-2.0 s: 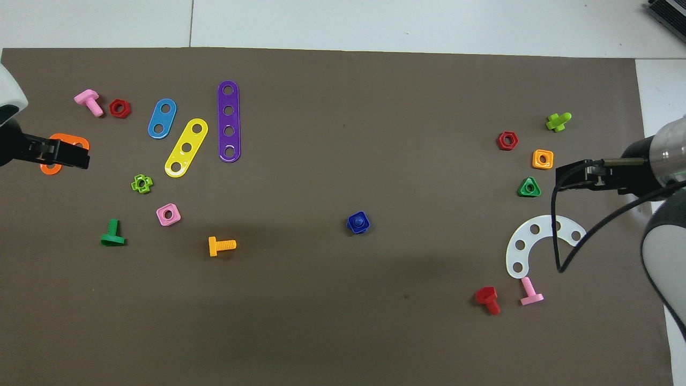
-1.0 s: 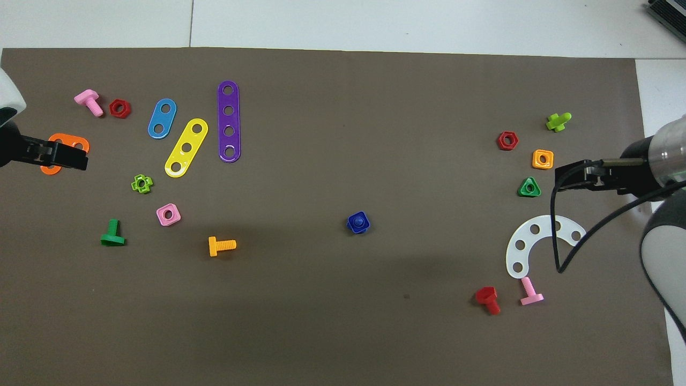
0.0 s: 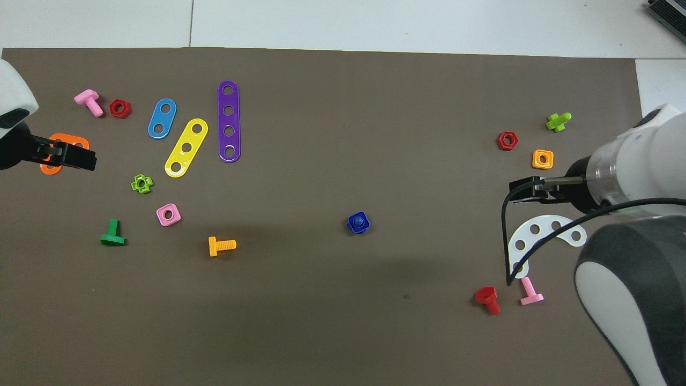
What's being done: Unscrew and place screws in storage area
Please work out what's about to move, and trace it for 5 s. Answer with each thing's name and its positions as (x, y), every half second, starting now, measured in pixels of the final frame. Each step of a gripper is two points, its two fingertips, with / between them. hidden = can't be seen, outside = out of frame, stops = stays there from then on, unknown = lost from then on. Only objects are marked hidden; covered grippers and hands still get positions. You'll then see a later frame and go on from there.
robot's left gripper: (88, 162)/(31, 153) (128, 172)/(73, 164) (207, 190)/(156, 183) (300, 194)/(255, 197) (344, 203)/(307, 213) (366, 212)/(333, 226) (365, 208)/(337, 224) (367, 208)/(342, 222) (371, 213)/(348, 225) stops
robot's right gripper: (573, 197)/(518, 196) (587, 194)/(531, 192) (591, 193)/(535, 191) (605, 188)/(549, 185) (627, 178)/(568, 173) (627, 181)/(569, 179) (627, 181)/(569, 180) (624, 184)/(566, 183) stops

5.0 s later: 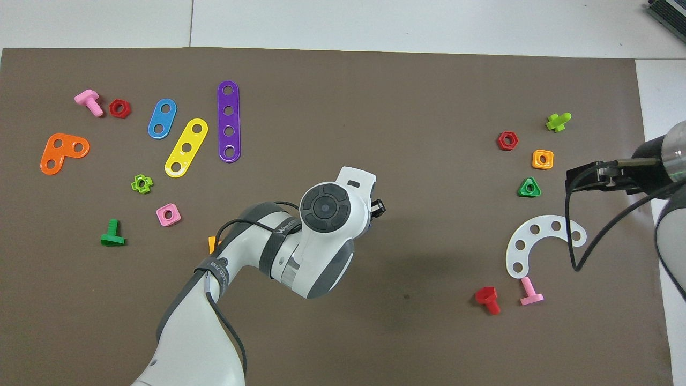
blue square nut: hidden (348, 204) (295, 181) (259, 182) (224, 184) (215, 184) stops
blue triangular-head screw: hidden (358, 222) (358, 222) (358, 222) (358, 222) hidden hidden hidden hidden (462, 192) (476, 191)
robot's left gripper: (368, 216)/(352, 225) (359, 199)/(342, 209) (304, 173)/(286, 181) (244, 173)/(226, 175) (219, 185)/(197, 183) (186, 182)/(147, 180) (97, 178)/(43, 174) (69, 202)/(9, 199) (73, 204)/(12, 203) (64, 180)/(4, 177) (59, 176)/outside
robot's right gripper: (628, 187)/(571, 186) (625, 183)/(568, 183) (561, 182)/(509, 187) (460, 185)/(414, 188) (394, 200)/(356, 203) (374, 210)/(343, 213) (372, 220)/(349, 222) (371, 212)/(363, 213) (434, 197)/(426, 198) (476, 189)/(468, 189) (489, 186)/(481, 186)

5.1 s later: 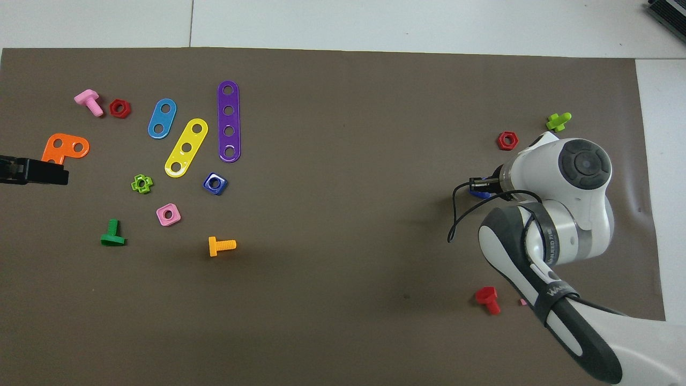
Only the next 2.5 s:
robot's left gripper: (59, 176)/outside (59, 176)/outside (65, 183)/(5, 180) (67, 182)/(8, 179) (64, 157)/(4, 154) (65, 158)/(6, 155)
robot's right gripper: (489, 187)/(482, 187) (501, 184)/(473, 185) (553, 169)/(507, 169) (601, 163)/(544, 162) (621, 174)/(561, 171) (629, 179)/(569, 174)

